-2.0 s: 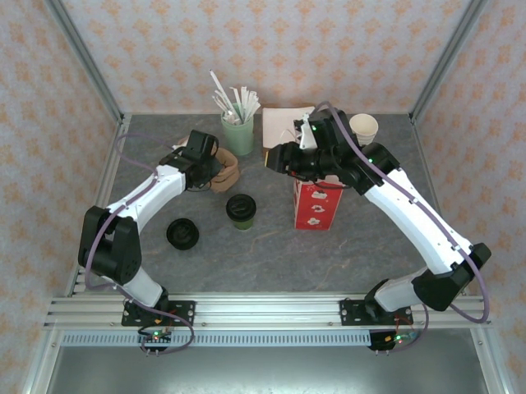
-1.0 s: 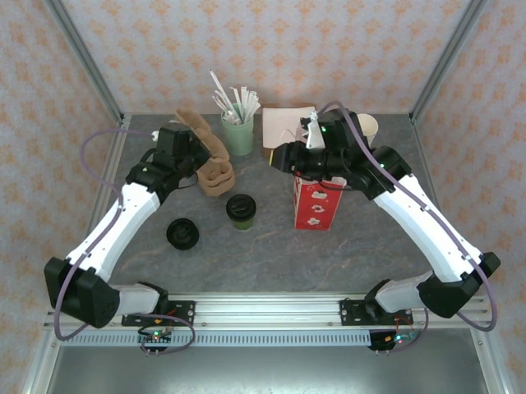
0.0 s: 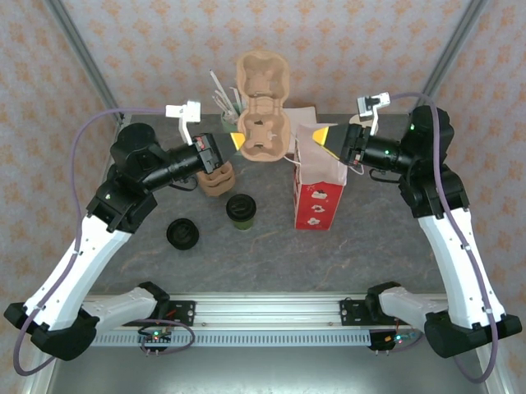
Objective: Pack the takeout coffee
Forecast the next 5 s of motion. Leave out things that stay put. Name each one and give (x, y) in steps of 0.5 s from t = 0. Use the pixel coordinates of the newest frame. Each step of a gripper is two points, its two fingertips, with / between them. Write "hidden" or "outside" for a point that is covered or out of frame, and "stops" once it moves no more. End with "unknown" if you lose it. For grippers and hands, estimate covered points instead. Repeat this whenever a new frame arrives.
brown pulp cup carrier: (263, 106) (273, 105) (283, 104) (289, 114) (294, 130) (300, 154) (300, 160) (299, 161) (299, 160) (306, 156) (313, 151)
robot's left gripper: (242, 136)/(242, 136) (259, 135)/(259, 135) (262, 135)/(262, 135) (259, 134)/(264, 134) (242, 117)/(263, 130) (284, 138)/(297, 166) (294, 144)/(303, 172) (297, 150)/(303, 169) (297, 150)/(301, 165) (305, 146)/(310, 159) (320, 141)/(325, 151)
robot's right gripper: (314, 136)/(316, 139) (311, 130)/(312, 135) (305, 135)/(306, 138) (305, 141)/(305, 141) (316, 157)/(316, 157) (320, 177)/(320, 177) (319, 180)/(319, 180) (318, 180)/(318, 180) (317, 180)/(317, 180) (356, 171)/(366, 172) (358, 166)/(369, 171)

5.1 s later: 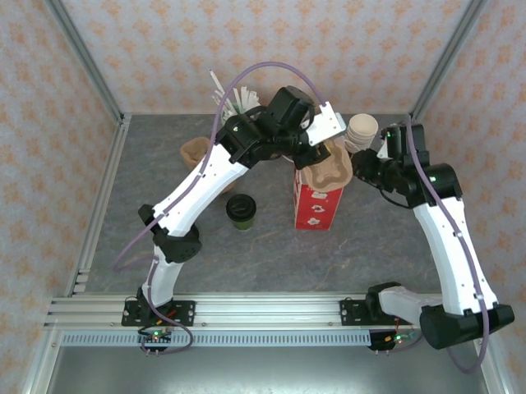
brown pulp cup carrier: (315, 149) (315, 142) (312, 141) (310, 140) (308, 137) (305, 135) (304, 143) (302, 151) (300, 156) (300, 163) (301, 173)
red paper bag: (317, 181) (317, 181) (316, 182) (314, 184) (312, 187) (308, 188) (308, 188) (308, 189) (307, 191) stops
robot's left gripper: (321, 139)/(326, 149) (322, 135)/(327, 144) (319, 134)/(324, 141) (319, 134)/(323, 141) (319, 137)/(323, 144) (313, 134)/(318, 139) (309, 143)/(313, 147) (307, 154)/(312, 158) (301, 155)/(306, 160) (302, 161)/(306, 166) (301, 169)/(305, 174)
robot's right gripper: (353, 164)/(364, 169) (344, 156)/(354, 162) (344, 159)/(349, 162) (341, 161)/(341, 162) (338, 166)/(338, 167) (334, 168)/(334, 168) (333, 168)/(333, 168) (332, 169)/(332, 169) (330, 169)/(331, 170) (329, 172)/(329, 172) (326, 173)/(327, 173)

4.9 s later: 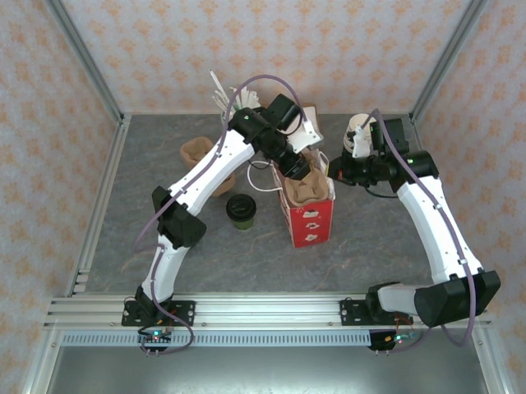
brown pulp cup carrier: (301, 172) (300, 177) (299, 181) (300, 181) (300, 181) (300, 181) (300, 181) (300, 181) (300, 184) (299, 188) hidden
robot's left gripper: (302, 169)/(306, 174) (301, 174)/(305, 180) (300, 176)/(303, 182) (302, 177)/(305, 184) (303, 180)/(306, 187) (302, 181)/(304, 188) (301, 179)/(303, 187) (299, 180)/(302, 188) (298, 184)/(300, 192) (297, 187)/(299, 195) (295, 196)/(297, 203)

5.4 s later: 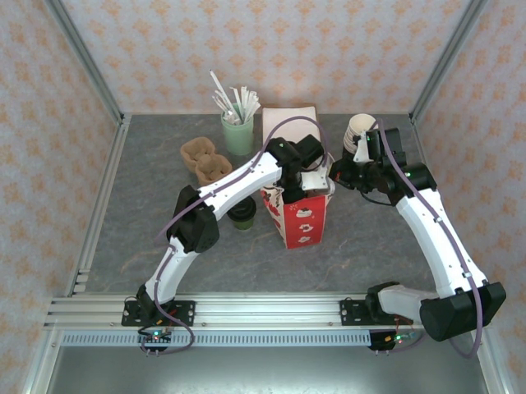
red paper bag: (300, 198) (299, 198) (304, 195) (307, 193) (306, 187) (306, 192) stops
robot's left gripper: (296, 196)/(298, 204) (296, 199)/(298, 207) (296, 192)/(301, 208) (295, 183)/(301, 199) (293, 178)/(302, 195) (292, 172)/(300, 189) (299, 149)/(312, 165) (249, 128)/(271, 140) (207, 157)/(234, 159) (216, 196)/(248, 194) (226, 208)/(255, 205)
robot's right gripper: (330, 173)/(330, 173) (329, 173)/(330, 173) (328, 172)/(329, 172) (329, 168)/(329, 168) (329, 163)/(329, 163) (331, 170)/(331, 170) (331, 173)/(331, 173) (331, 174)/(332, 175) (331, 176)/(331, 176) (332, 180)/(332, 180) (334, 183)/(334, 183)

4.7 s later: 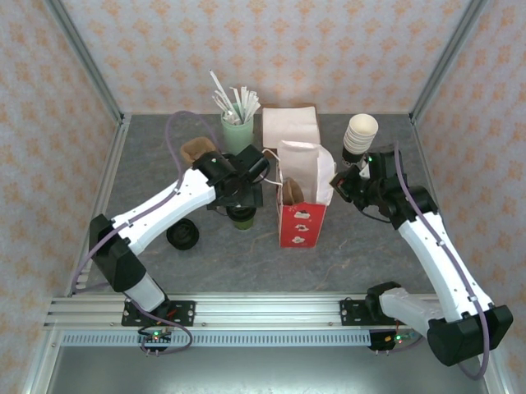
brown pulp cup carrier: (292, 197) (294, 199) (294, 199) (294, 199) (294, 199) (295, 199) (295, 199) (290, 198) (280, 198) (274, 199) (274, 198)
red paper bag: (304, 194) (306, 196) (306, 196) (306, 196) (306, 196) (306, 196) (307, 196) (299, 195) (287, 195) (280, 196) (280, 195)
green coffee cup with black lid: (241, 211) (241, 211) (241, 211) (241, 211) (241, 211) (242, 210) (235, 196) (236, 166) (243, 149) (241, 144) (237, 140)
robot's left gripper: (220, 202)/(252, 199) (227, 208)/(256, 205) (230, 209)/(256, 207) (227, 208)/(253, 205) (228, 209)/(254, 206) (231, 208)/(252, 206) (226, 198)/(247, 196) (212, 170)/(236, 167) (221, 149)/(246, 146) (220, 150)/(245, 149) (207, 145)/(232, 143)
robot's right gripper: (332, 183)/(332, 183) (334, 183)/(334, 183) (334, 183)/(334, 183) (334, 183)/(334, 183) (334, 183)/(334, 183) (335, 182)/(335, 183) (335, 182)/(335, 183) (329, 181)/(329, 181) (312, 182)/(312, 182) (305, 181)/(306, 182) (307, 181)/(307, 181)

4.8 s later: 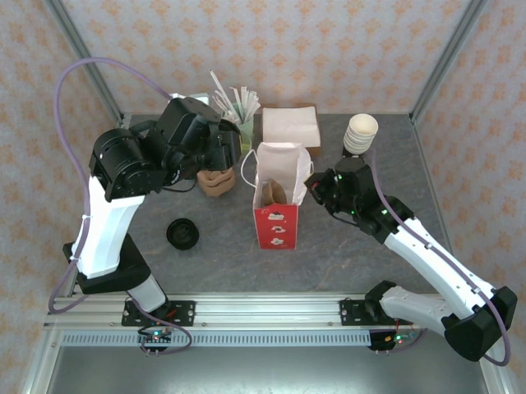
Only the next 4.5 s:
green coffee cup with black lid: (233, 139) (246, 142) (262, 155) (278, 168) (284, 176) (279, 176) (280, 181) (280, 184) (280, 186) (280, 189)
robot's left gripper: (206, 144)/(232, 143) (221, 145)/(246, 145) (245, 150)/(269, 152) (262, 163)/(284, 165) (272, 172)/(293, 173) (268, 171)/(288, 172) (269, 174)/(289, 175) (268, 174)/(287, 174) (270, 179)/(289, 179) (271, 182)/(290, 182)

